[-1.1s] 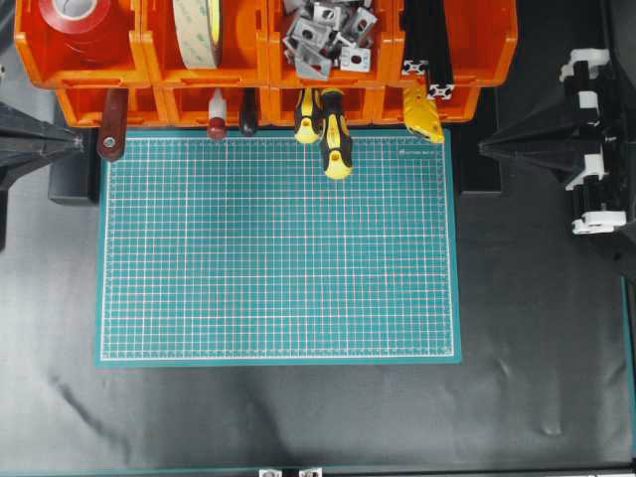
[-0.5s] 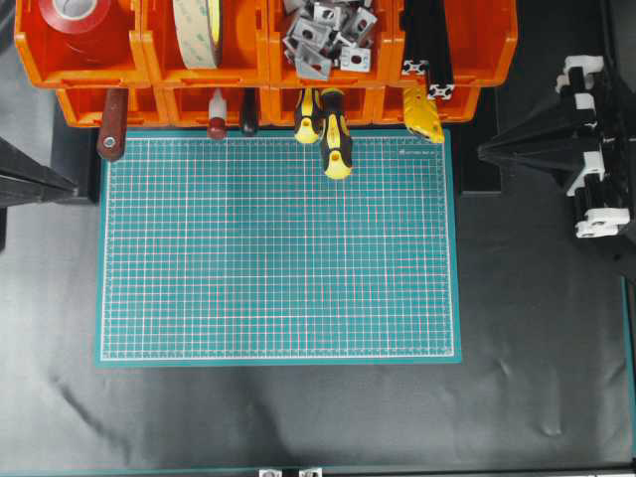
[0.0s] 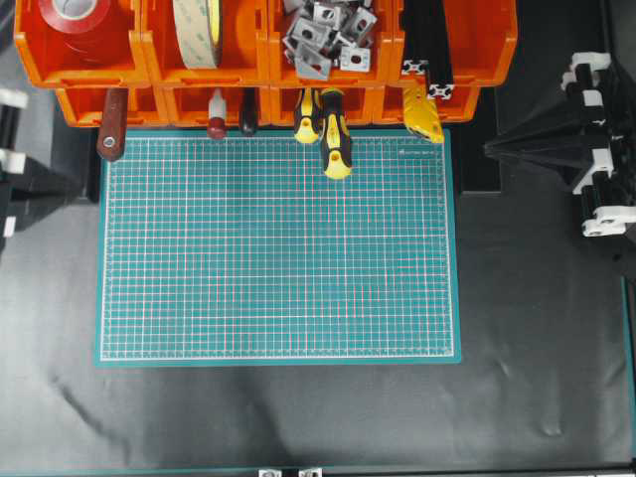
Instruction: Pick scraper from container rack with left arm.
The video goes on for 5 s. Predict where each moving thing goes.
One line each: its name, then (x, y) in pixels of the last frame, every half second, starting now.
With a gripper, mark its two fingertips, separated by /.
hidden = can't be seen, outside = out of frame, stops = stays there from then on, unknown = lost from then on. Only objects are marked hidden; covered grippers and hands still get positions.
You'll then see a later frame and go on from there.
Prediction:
scraper with wooden handle: (117, 87) (117, 87) (117, 87) (118, 87) (118, 86) (118, 85) (96, 122) (73, 159) (151, 273) (264, 259) (290, 217)
robot's left gripper: (83, 180)/(82, 187) (94, 196)/(95, 202) (106, 200)/(108, 208) (113, 141)/(128, 212) (119, 100)/(132, 171) (116, 116)/(123, 150) (103, 135)/(109, 162) (42, 181)/(50, 205) (107, 313)/(106, 333) (248, 282)/(241, 300) (288, 238)/(280, 254)
robot's right gripper: (492, 152)/(491, 142) (494, 151)/(493, 141) (506, 146)/(504, 135) (503, 150)/(501, 140) (501, 153)/(500, 143) (501, 155)/(499, 144) (499, 157)/(498, 147) (499, 159)/(498, 148) (509, 157)/(507, 147) (528, 149)/(526, 139) (529, 148)/(527, 138)

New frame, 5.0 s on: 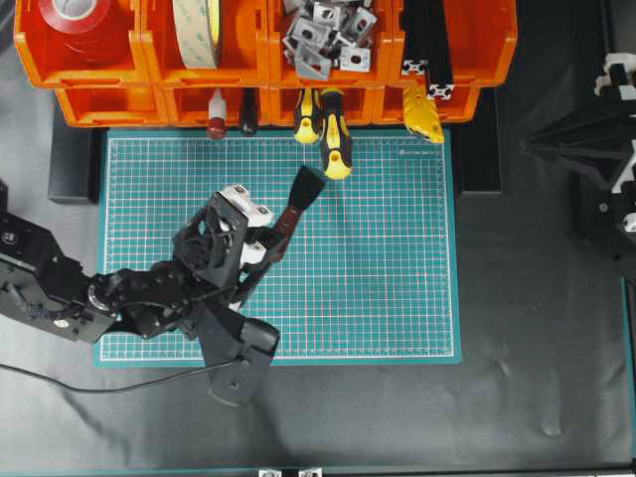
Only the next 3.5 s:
scraper with wooden handle: (290, 217) (306, 233) (303, 239) (290, 238) (276, 246) stops
robot's left gripper: (288, 238)/(280, 254) (311, 237)/(290, 284) (288, 228)/(283, 299) (232, 226)/(262, 292) (211, 236)/(233, 311) (71, 154)/(69, 242) outside outside
robot's right gripper: (529, 148)/(527, 138) (528, 150)/(527, 140) (527, 151)/(526, 142) (527, 151)/(526, 142) (534, 148)/(532, 138) (542, 145)/(540, 135) stops

